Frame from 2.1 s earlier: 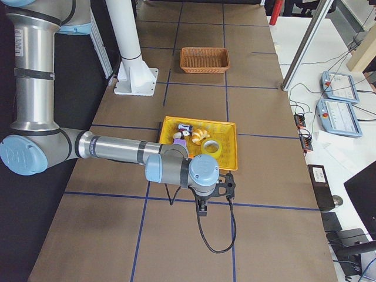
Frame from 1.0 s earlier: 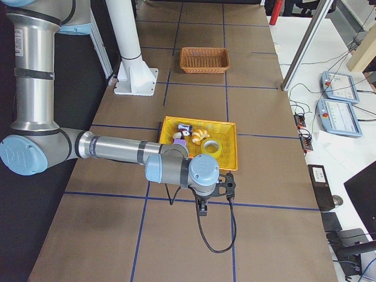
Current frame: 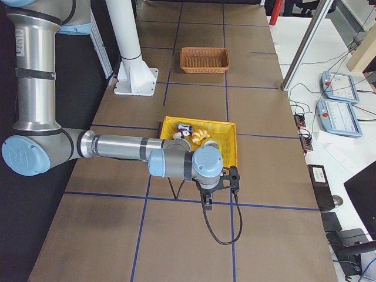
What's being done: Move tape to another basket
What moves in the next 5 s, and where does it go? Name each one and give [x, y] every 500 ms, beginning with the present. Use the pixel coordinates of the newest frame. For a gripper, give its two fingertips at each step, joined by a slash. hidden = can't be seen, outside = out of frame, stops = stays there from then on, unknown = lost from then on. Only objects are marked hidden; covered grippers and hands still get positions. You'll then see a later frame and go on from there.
yellow tape roll: [211, 149] [211, 149] [211, 149] [211, 149] [211, 149] [211, 149] [211, 149] [211, 149] [212, 149] [215, 141] [222, 124]
robot's right gripper: [207, 181]/[208, 203] [216, 160]/[218, 180] [221, 139]/[222, 156] [217, 137]/[218, 153] [217, 144]/[217, 159] [214, 146]/[215, 160] [210, 148]/[211, 163] [210, 151]/[211, 165] [211, 157]/[211, 160] [215, 151]/[216, 154] [222, 133]/[222, 136]

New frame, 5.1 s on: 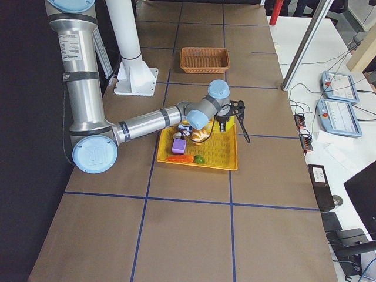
yellow tape roll: [223, 121] [218, 95] [208, 73] [194, 55] [181, 37] [179, 34] [176, 32] [174, 30] stops
robot's left gripper: outside [219, 7]/[219, 10] [214, 26]/[216, 26] [207, 24]/[212, 18] [196, 21]/[202, 11] [182, 23]/[189, 10] [176, 26]/[184, 13] [176, 26]/[184, 13] [174, 28]/[182, 15] [173, 28]/[181, 16] [175, 26]/[178, 21]
robot's right gripper: [223, 128]/[223, 131] [218, 97]/[218, 100] [210, 76]/[209, 79] [197, 58]/[196, 61] [181, 44]/[180, 48] [178, 41]/[178, 44] [176, 38]/[176, 41] [172, 37]/[171, 40] [171, 37]/[170, 40] [171, 35]/[171, 38] [172, 32]/[169, 41]

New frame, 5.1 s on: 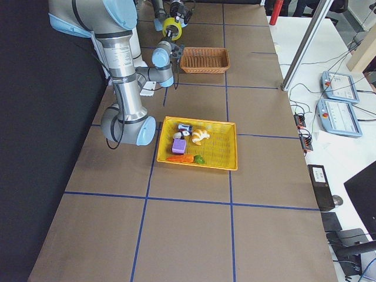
yellow tape roll: [172, 29] [174, 26] [178, 26] [186, 34] [195, 41] [200, 48] [204, 53] [204, 56] [203, 60] stops
robot's left gripper: [176, 25]/[177, 23] [176, 22]/[176, 22] [181, 20]/[181, 20] [190, 31]/[190, 31] [197, 43]/[197, 43] [203, 51]/[203, 51] [206, 58]/[206, 58] [204, 60]/[204, 60] [205, 56]/[205, 59] [203, 42]/[202, 48] [210, 26]/[208, 31]
robot's right gripper: [172, 31]/[169, 42] [172, 30]/[169, 44] [179, 34]/[176, 49] [193, 50]/[192, 65] [211, 77]/[211, 90] [220, 96]/[223, 107] [226, 107]/[230, 118] [226, 114]/[230, 127] [220, 127]/[226, 142] [210, 145]/[215, 162] [202, 166]/[206, 186]

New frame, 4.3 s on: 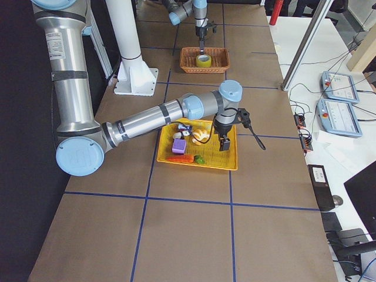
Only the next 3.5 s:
robot's left gripper: [203, 49]/[203, 54] [207, 34]/[205, 40] [212, 17]/[210, 22] [212, 4]/[209, 8] outside stops
robot's right gripper: [216, 135]/[221, 151] [204, 155]/[209, 173] [203, 176]/[207, 196] [205, 181]/[209, 201] stops

